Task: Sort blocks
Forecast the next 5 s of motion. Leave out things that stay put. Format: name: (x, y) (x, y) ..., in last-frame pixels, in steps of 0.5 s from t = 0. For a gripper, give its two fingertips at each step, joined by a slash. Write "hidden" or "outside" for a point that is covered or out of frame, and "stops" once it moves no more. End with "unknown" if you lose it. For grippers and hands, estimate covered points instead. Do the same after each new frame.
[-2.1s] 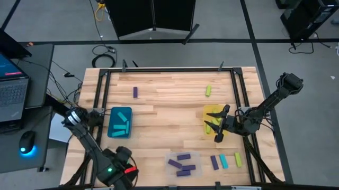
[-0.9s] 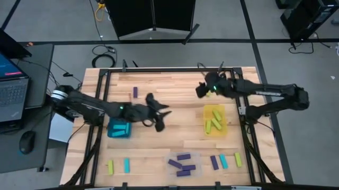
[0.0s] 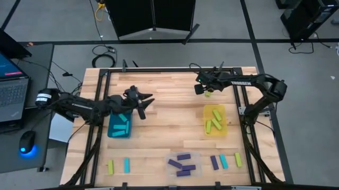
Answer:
green block: (208, 91) (208, 91) (210, 91) hidden (208, 99) (215, 115) (216, 120) (215, 121) (214, 121) (213, 122) (212, 123)
purple block: (135, 92) hidden hidden hidden hidden (135, 92) (135, 92) (135, 92) (137, 92) (144, 92) (152, 92)
robot's left gripper: (153, 95)/(155, 99) (153, 90)/(155, 94) (153, 90)/(155, 94) (151, 88)/(154, 92) (153, 85)/(156, 88) (151, 80)/(155, 82) (143, 78)/(147, 80) (134, 87)/(142, 90) (130, 90)/(140, 93) (133, 93)/(140, 94) (136, 93)/(138, 94)
robot's right gripper: (202, 89)/(212, 87) (204, 92)/(213, 90) (207, 92)/(211, 91) (207, 89)/(210, 88) (203, 94)/(205, 92) (213, 120)/(214, 117) (216, 122)/(218, 117) (212, 123)/(215, 115) (208, 123)/(212, 115) stops

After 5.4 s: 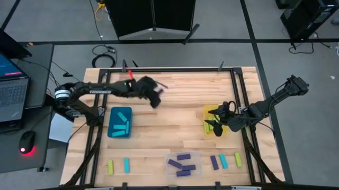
purple block: (158, 92) (174, 141) (178, 163) (180, 161) (182, 161) stops
teal block: (224, 161) (224, 161) (224, 161) (224, 161) (224, 161) (224, 161) (224, 161) (224, 161) hidden hidden (189, 139)
robot's left gripper: (156, 93)/(158, 95) (174, 143)/(173, 147) (177, 160)/(177, 164) (176, 154)/(175, 168) (166, 131)/(168, 145) (160, 127)/(162, 140) (160, 127)/(162, 140) (160, 127)/(163, 141) (160, 127)/(163, 141) (163, 128)/(164, 142) (154, 123)/(154, 141)
robot's right gripper: (205, 121)/(208, 113) (205, 109)/(209, 100) (207, 107)/(210, 99) (205, 132)/(204, 121) (206, 151)/(208, 140) (224, 157)/(231, 150) (222, 160)/(230, 154) (221, 163)/(229, 157) (223, 163)/(226, 161) (222, 154)/(226, 152) (188, 142)/(191, 138)

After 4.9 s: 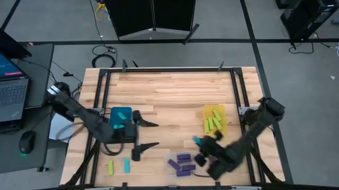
teal block: (199, 142) (158, 128) (135, 122) (121, 125) stops
teal block: (127, 165) (127, 165) (127, 165) (127, 165) hidden hidden hidden hidden hidden hidden (133, 161)
robot's left gripper: (159, 126)/(160, 143) (134, 107)/(137, 125) (120, 94)/(122, 111) (118, 91)/(120, 107) (124, 99)/(126, 115) (142, 128)/(146, 141) (138, 161)/(144, 167) (124, 171)/(132, 174) (123, 166)/(131, 170) (124, 167)/(133, 170) (127, 167)/(130, 168)
robot's right gripper: (198, 143)/(201, 140) (156, 127)/(157, 123) (134, 122)/(135, 118) (119, 128)/(119, 123) (126, 120)/(128, 110) (171, 111)/(173, 102) (202, 113)/(203, 104) (202, 118)/(203, 109) (204, 122)/(205, 113) stops

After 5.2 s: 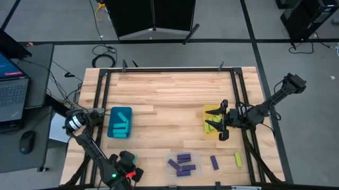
teal block: (133, 161) (134, 136) (126, 123) (119, 118) stops
purple block: (215, 163) (215, 163) (215, 163) (215, 163) (215, 163) (215, 163) (215, 163) (215, 163) hidden (185, 163) (182, 164)
robot's left gripper: (130, 165)/(132, 166) (136, 139)/(139, 140) (120, 124)/(124, 125) (120, 125)/(130, 128) (136, 144)/(143, 150) (152, 142)/(159, 151) (154, 137)/(160, 146) (154, 137)/(160, 146) (154, 137)/(160, 146) (153, 139)/(159, 148) (149, 146)/(155, 156)
robot's right gripper: (205, 120)/(205, 112) (206, 123)/(206, 115) (208, 132)/(207, 123) (199, 138)/(199, 129) (199, 145)/(199, 135) (213, 156)/(215, 148) (212, 163)/(217, 155) (212, 160)/(218, 154) (214, 158)/(216, 155) (200, 159)/(201, 155) (177, 168)/(177, 163)

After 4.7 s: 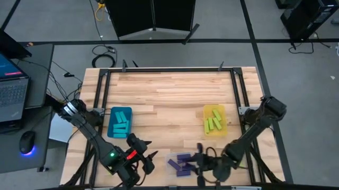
purple block: (185, 163) (180, 165) stops
green block: (111, 167) hidden hidden hidden hidden hidden hidden (139, 157) (191, 130) (213, 117) (213, 120)
robot's left gripper: (152, 142)/(158, 151) (148, 148)/(154, 157) (115, 164)/(124, 169) (102, 170)/(111, 174) (106, 169)/(115, 173) (109, 169)/(116, 172) (112, 169)/(115, 171) (132, 161)/(134, 164) (185, 131)/(187, 134) (211, 117)/(212, 120) (210, 113)/(213, 120)
robot's right gripper: (184, 166)/(184, 161) (177, 169)/(177, 159) (196, 155)/(198, 145) (197, 152)/(198, 142) (195, 151)/(197, 142) (195, 151)/(197, 142) (195, 151)/(196, 142) (195, 149)/(196, 140) (219, 143)/(218, 132) (229, 139)/(228, 128) (228, 133)/(229, 122)

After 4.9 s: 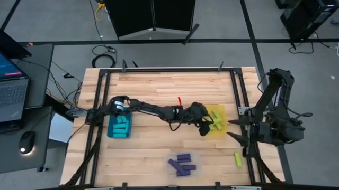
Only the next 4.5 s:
robot's left gripper: (210, 115)/(214, 122) (212, 119)/(213, 126) (185, 106)/(186, 113) (151, 96)/(153, 101) (145, 95)/(147, 100) stops
robot's right gripper: (227, 133)/(228, 122) (214, 152)/(214, 141) (217, 147)/(219, 139) (232, 157)/(238, 152) (233, 158)/(241, 153) (235, 161)/(243, 155) (236, 166)/(242, 158) (236, 165)/(242, 157) (239, 163)/(241, 159) (233, 157)/(235, 154)

